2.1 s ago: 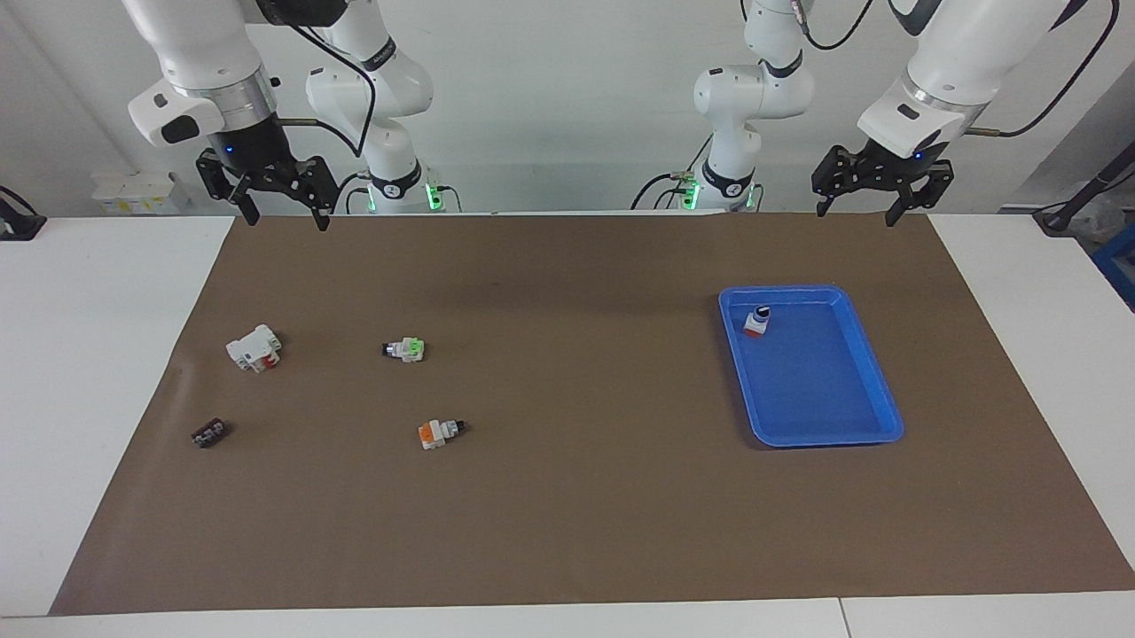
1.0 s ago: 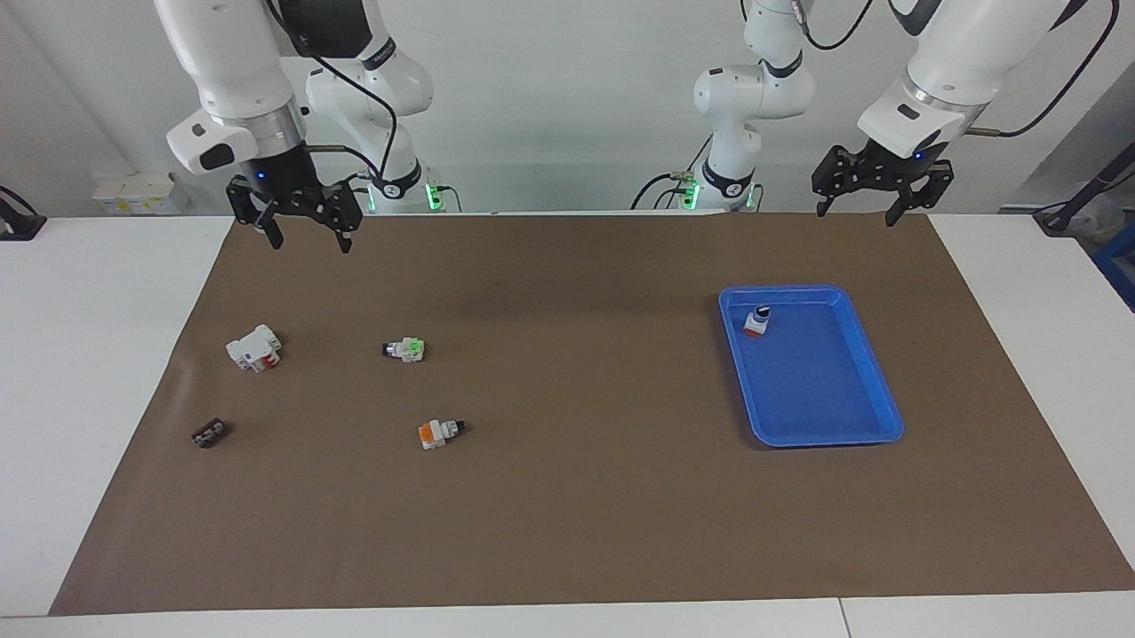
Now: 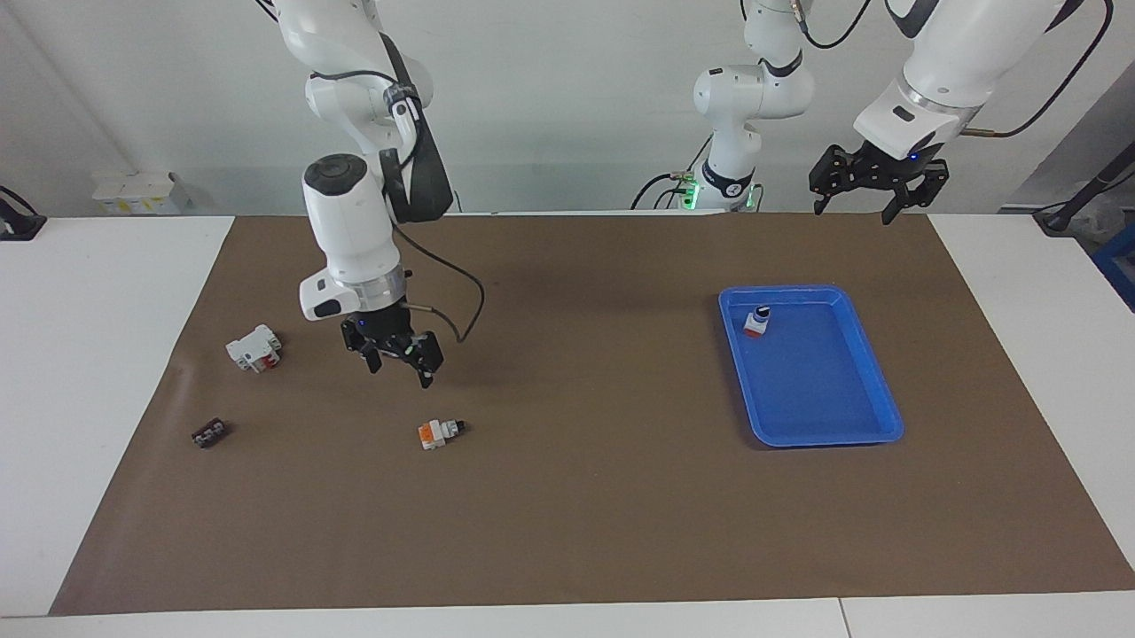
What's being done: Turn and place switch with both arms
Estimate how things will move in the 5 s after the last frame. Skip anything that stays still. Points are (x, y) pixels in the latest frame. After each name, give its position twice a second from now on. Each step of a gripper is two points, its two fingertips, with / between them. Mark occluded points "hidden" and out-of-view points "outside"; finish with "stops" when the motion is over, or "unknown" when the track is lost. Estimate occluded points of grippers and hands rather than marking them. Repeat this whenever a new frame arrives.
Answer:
white and orange rotary switch: (440, 432) (440, 432) (441, 435) (469, 415) (534, 353) (619, 266) (645, 243) stops
robot's left gripper: (821, 209)/(885, 217) (820, 208)/(883, 216) (820, 208)/(883, 216) (819, 207)/(882, 215) (794, 200)/(856, 212) (741, 192)/(797, 209) (688, 203)/(729, 229) (674, 196)/(701, 222) (671, 211)/(690, 233) (669, 218)/(685, 237) (663, 221)/(676, 237)
robot's right gripper: (381, 372)/(428, 386) (420, 419)/(450, 446) (430, 430)/(450, 452) (452, 427)/(465, 440) (519, 341)/(528, 356) (613, 259)/(620, 277) (639, 236)/(643, 256) stops

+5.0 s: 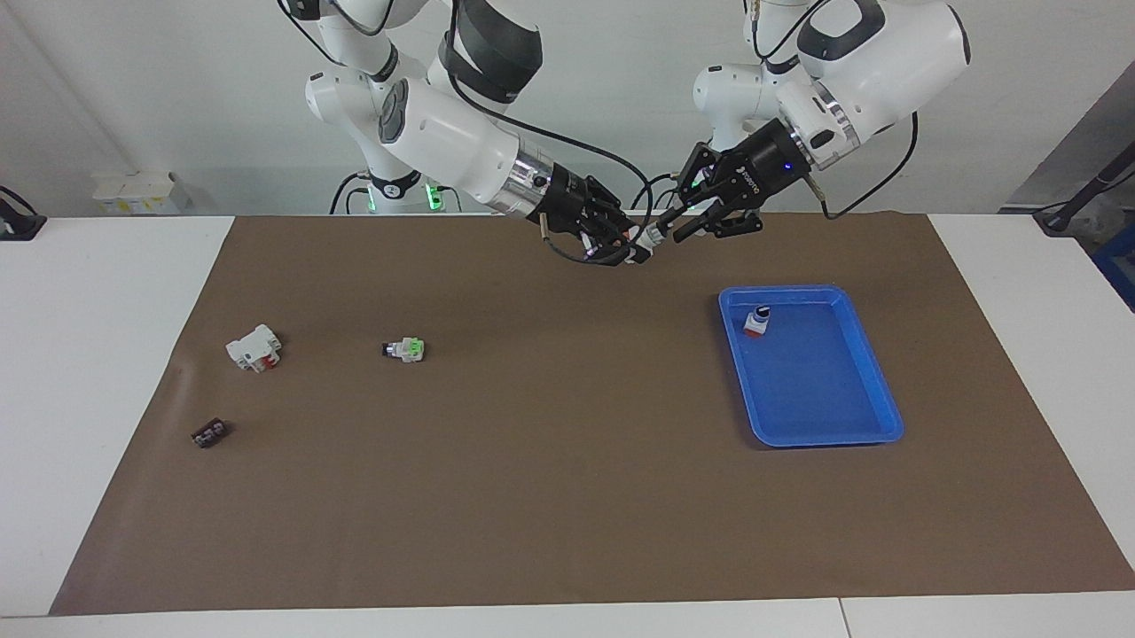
white and orange rotary switch: (645, 243) (645, 243) (645, 239) (645, 236) (638, 231) (631, 224) (624, 212) (621, 213) (635, 231) (676, 258) (724, 280)
robot's left gripper: (663, 221)/(676, 237) (662, 225)/(668, 233) (664, 224)/(669, 229) (665, 221)/(669, 224) (658, 217)/(660, 216) (657, 217)/(657, 214) (639, 205)/(638, 201) (637, 202)/(635, 197) (659, 216)/(658, 211) (692, 243)/(692, 240) (752, 268)/(755, 266)
robot's right gripper: (641, 235)/(645, 256) (641, 235)/(645, 255) (642, 233)/(646, 253) (642, 229)/(647, 249) (634, 224)/(638, 244) (632, 224)/(636, 244) (637, 217)/(644, 249) (612, 225)/(627, 261) (541, 221)/(570, 246) (404, 268)/(452, 280) (288, 244)/(348, 249)

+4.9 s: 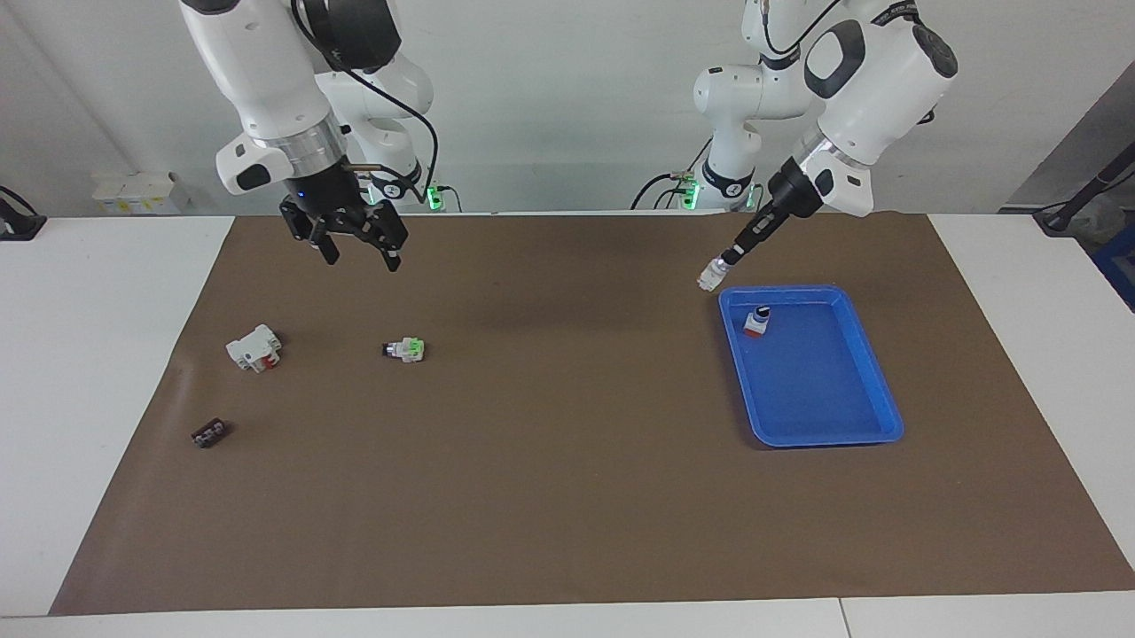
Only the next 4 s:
white and orange rotary switch: (715, 271) (778, 332) (771, 349) (765, 343) stops
robot's left gripper: (743, 265)/(745, 263) (793, 316)/(797, 315) (783, 338)/(788, 339) (777, 332)/(782, 334) (763, 326)/(788, 333) (786, 293)/(838, 308) (840, 244)/(902, 256) (868, 228)/(934, 236) (858, 227)/(921, 232)
robot's right gripper: (307, 251)/(366, 256) (243, 223)/(306, 229) (251, 231)/(315, 237) (257, 225)/(322, 231) (256, 222)/(320, 228) (257, 218)/(321, 224) (263, 215)/(328, 220) stops

